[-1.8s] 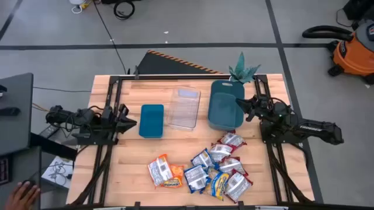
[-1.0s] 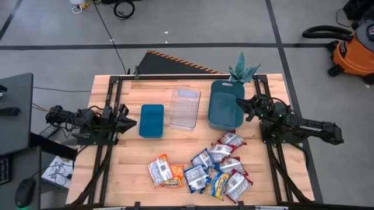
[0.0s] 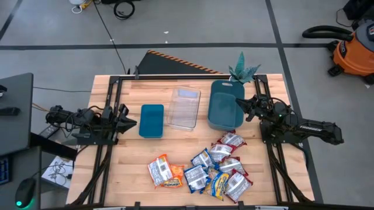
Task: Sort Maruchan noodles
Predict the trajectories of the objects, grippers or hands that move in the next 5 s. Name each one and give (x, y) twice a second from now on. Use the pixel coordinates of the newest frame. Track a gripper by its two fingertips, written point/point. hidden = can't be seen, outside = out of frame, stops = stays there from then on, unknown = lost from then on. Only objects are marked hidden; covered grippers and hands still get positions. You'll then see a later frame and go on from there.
orange noodle packet with white label: (160, 170) (160, 170) (160, 170) (160, 170) (160, 170) (160, 170) (160, 170) (159, 167) (159, 165) (156, 154) (153, 138)
left gripper: (137, 122)/(137, 124) (136, 122)/(136, 124) (137, 135)/(136, 136) (138, 159)/(137, 161) (142, 164)/(140, 168) (147, 162)/(143, 168) (149, 162)/(146, 169) (148, 161)/(146, 166) (147, 160)/(146, 163) (145, 151)/(144, 153) (143, 136)/(142, 138)

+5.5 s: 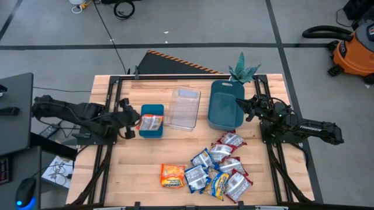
orange noodle packet with yellow logo: (172, 176) (172, 176) (172, 176) (172, 176) (172, 176) (172, 176) (172, 176) (172, 176) (172, 175) (156, 151) (153, 133)
left gripper: (140, 121)/(140, 123) (141, 117)/(140, 122) (142, 113)/(140, 120) (143, 114)/(141, 123) (151, 134)/(147, 144) (158, 155)/(153, 165) (163, 167)/(158, 177) (164, 171)/(161, 174) (162, 170)/(161, 172) (156, 146)/(155, 149) (153, 130)/(152, 133)

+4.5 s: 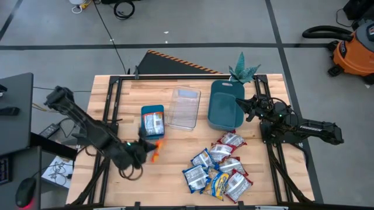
orange noodle packet with yellow logo: (156, 151) (153, 133) (151, 118) (153, 115) (153, 115) (153, 117) stops
left gripper: (156, 146)/(155, 149) (153, 130)/(152, 133) (150, 117)/(150, 119) (150, 115)/(150, 119) (150, 116)/(149, 121) (151, 117)/(149, 124) (151, 118)/(149, 128) (159, 129)/(158, 138) (176, 145)/(176, 154) (194, 157)/(190, 167) (200, 161)/(194, 171)

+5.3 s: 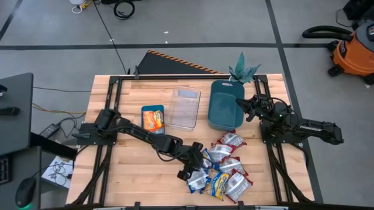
blue noodle packet with white label: (197, 178) (196, 179) (200, 164) (190, 130) (189, 97) (190, 94) (190, 96) (190, 97) (188, 98) (187, 101) (188, 103)
left gripper: (200, 163)/(195, 172) (198, 167)/(196, 170) (196, 157)/(195, 160) (188, 123)/(188, 125) (186, 90)/(186, 92) (186, 88)/(186, 90) (186, 90)/(186, 93) (186, 93)/(186, 95) (185, 94)/(185, 97) (184, 97)/(184, 100) (186, 100)/(186, 102)

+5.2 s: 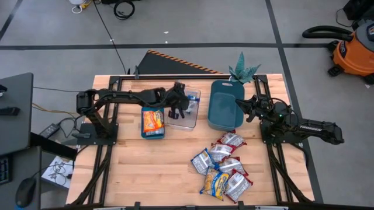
blue noodle packet with white label: (188, 103) (191, 96) (190, 99) (188, 103) (188, 107) (188, 106) (188, 105) (186, 106) (184, 108) (183, 110) (182, 110)
left gripper: (186, 101)/(186, 103) (189, 96)/(189, 99) (188, 100)/(188, 102) (185, 103)/(185, 105) (186, 107)/(186, 110) (186, 107)/(186, 109) (186, 106)/(186, 109) (184, 105)/(183, 112) (182, 104)/(181, 114) (182, 106)/(180, 117) (182, 109)/(180, 120)

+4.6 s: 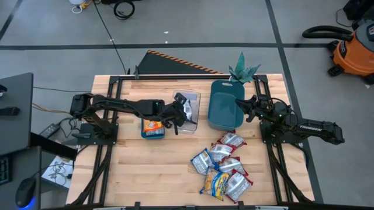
left gripper: (182, 106)/(180, 117) (182, 110)/(180, 121) (182, 113)/(180, 124) (183, 117)/(182, 129) (186, 123)/(184, 134) (188, 128)/(186, 139) (188, 128)/(186, 139) (190, 134)/(188, 145) (193, 141)/(190, 153) (197, 149)/(194, 161) (201, 156)/(198, 167)

